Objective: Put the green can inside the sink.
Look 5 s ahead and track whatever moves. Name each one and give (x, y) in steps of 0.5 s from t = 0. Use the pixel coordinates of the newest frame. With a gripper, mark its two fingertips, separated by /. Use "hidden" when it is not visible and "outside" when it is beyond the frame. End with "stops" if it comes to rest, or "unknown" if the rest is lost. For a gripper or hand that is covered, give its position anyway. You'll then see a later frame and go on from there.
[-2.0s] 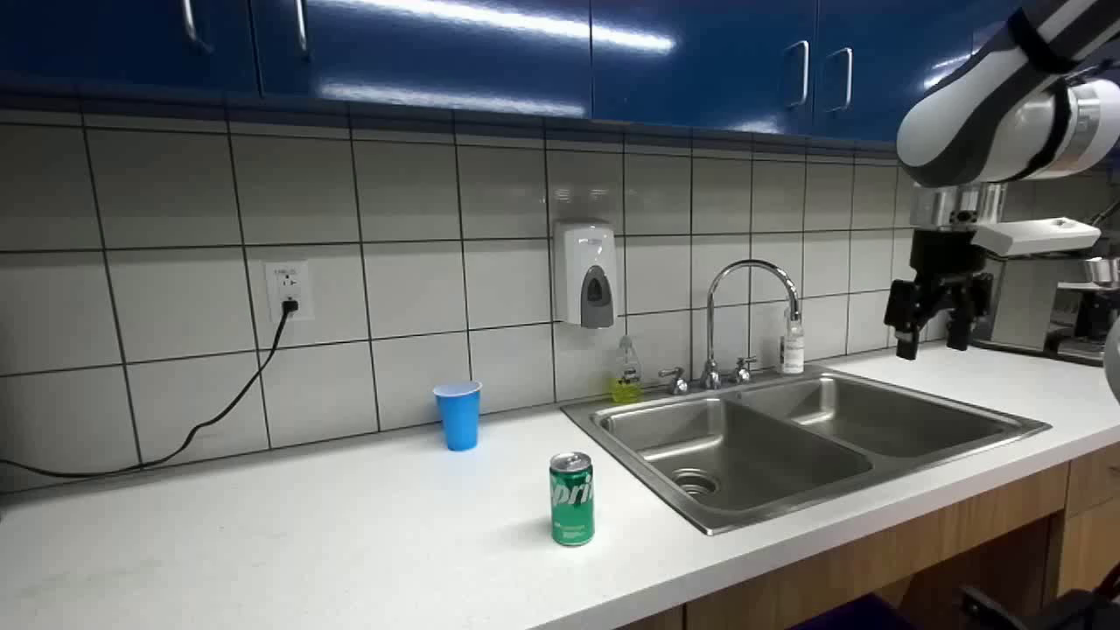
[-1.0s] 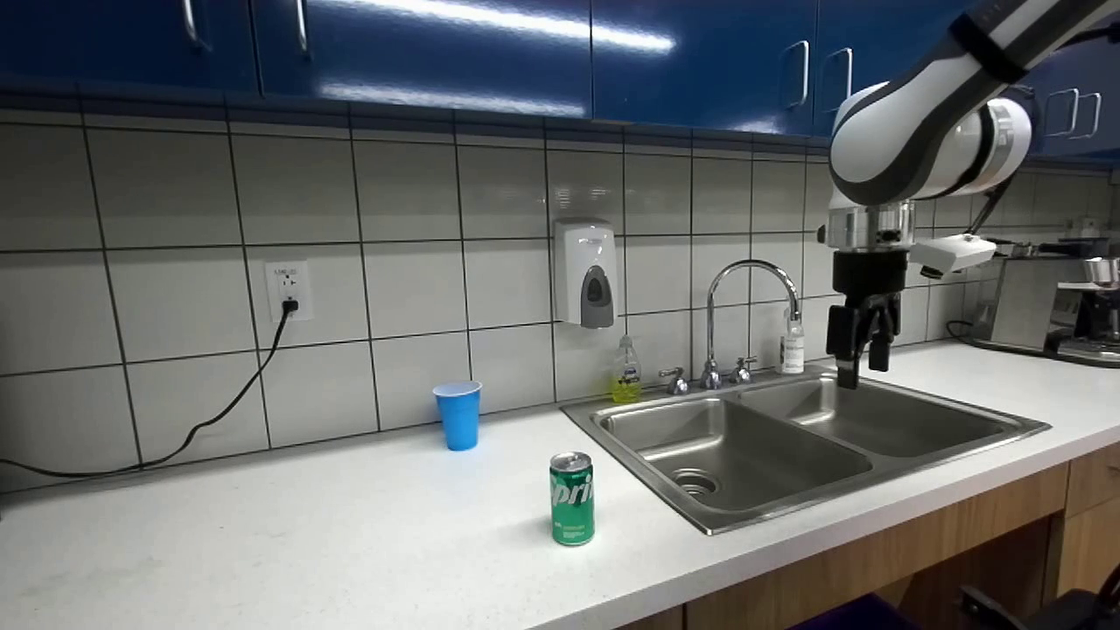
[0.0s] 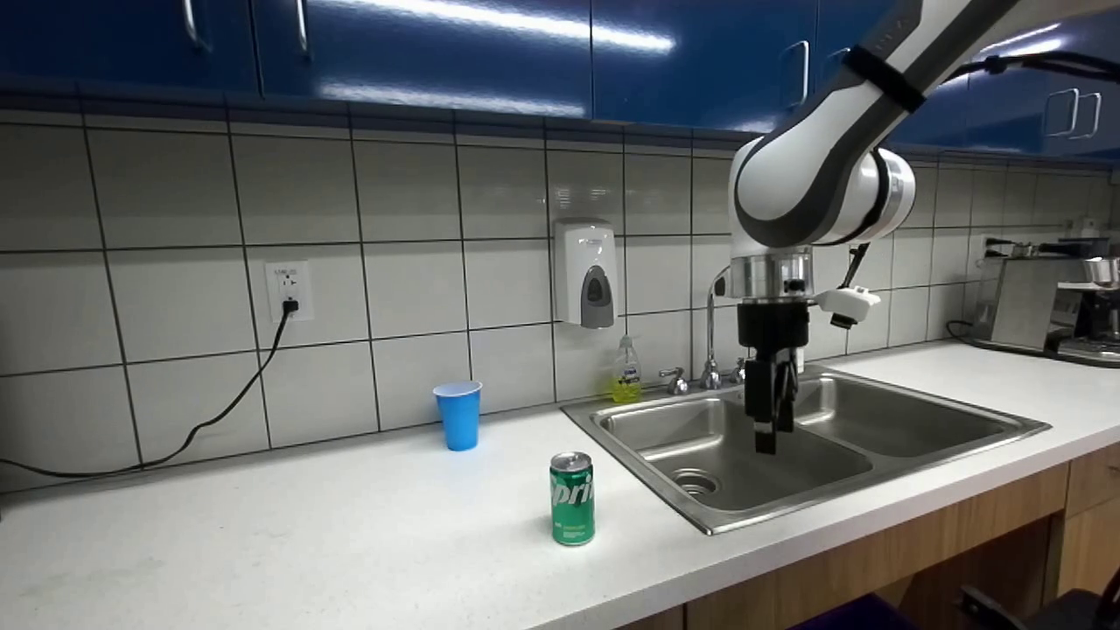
gripper: (780, 430)/(769, 451) (742, 463)/(730, 493) (694, 476)/(680, 509) (653, 476)/(636, 507) (620, 480)/(601, 512) (601, 474)/(580, 504) (593, 469)/(569, 497) (587, 468)/(563, 495) (583, 467)/(559, 493) (583, 469)/(560, 494) (580, 477)/(564, 495)

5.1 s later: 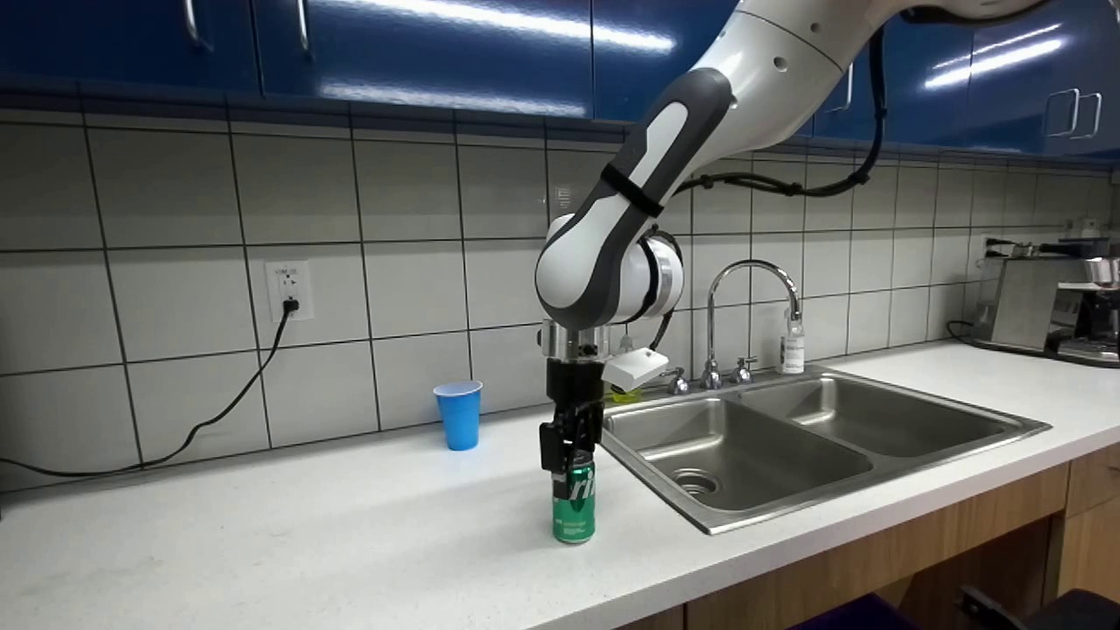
green Sprite can: (574, 497) (578, 478) (599, 430) (657, 398) (723, 388) (754, 396) (762, 423) (769, 447) (770, 467) stops
gripper: (580, 477)/(564, 495) (584, 461)/(567, 478) (604, 414)/(586, 428) (667, 385)/(648, 395) (737, 374)/(715, 382) (767, 384)/(744, 391) (771, 411)/(749, 418) (780, 441)/(758, 449) (780, 457)/(758, 464) stops

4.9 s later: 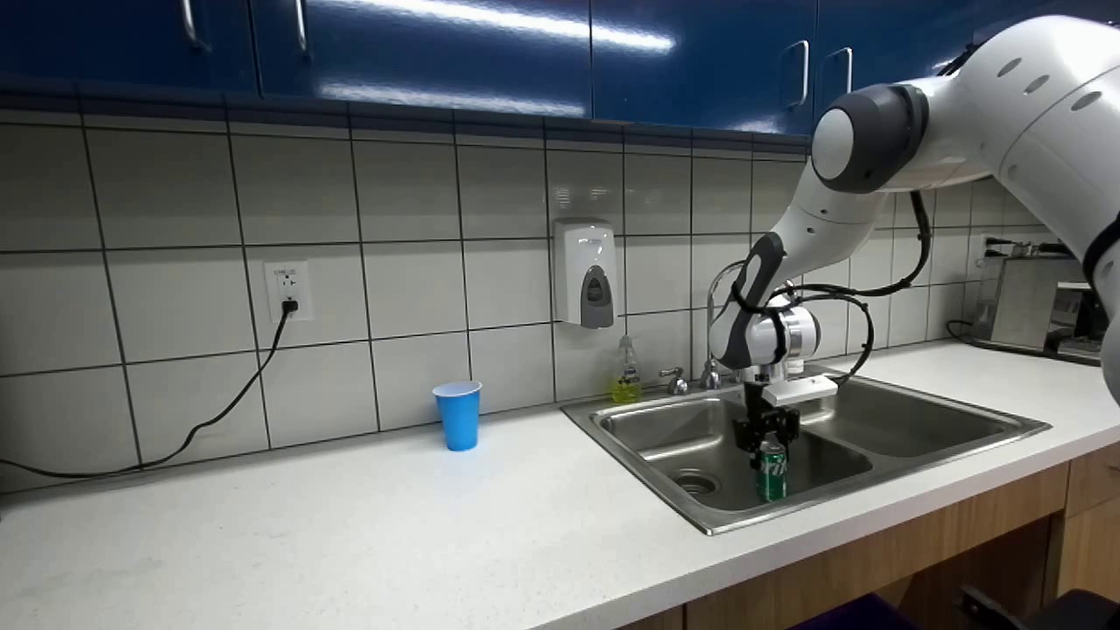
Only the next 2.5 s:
gripper: (782, 460)/(758, 468) (783, 448)/(751, 459) (777, 418)/(744, 428) (782, 407)/(748, 417) (821, 415)/(786, 427) (872, 424)/(835, 438)

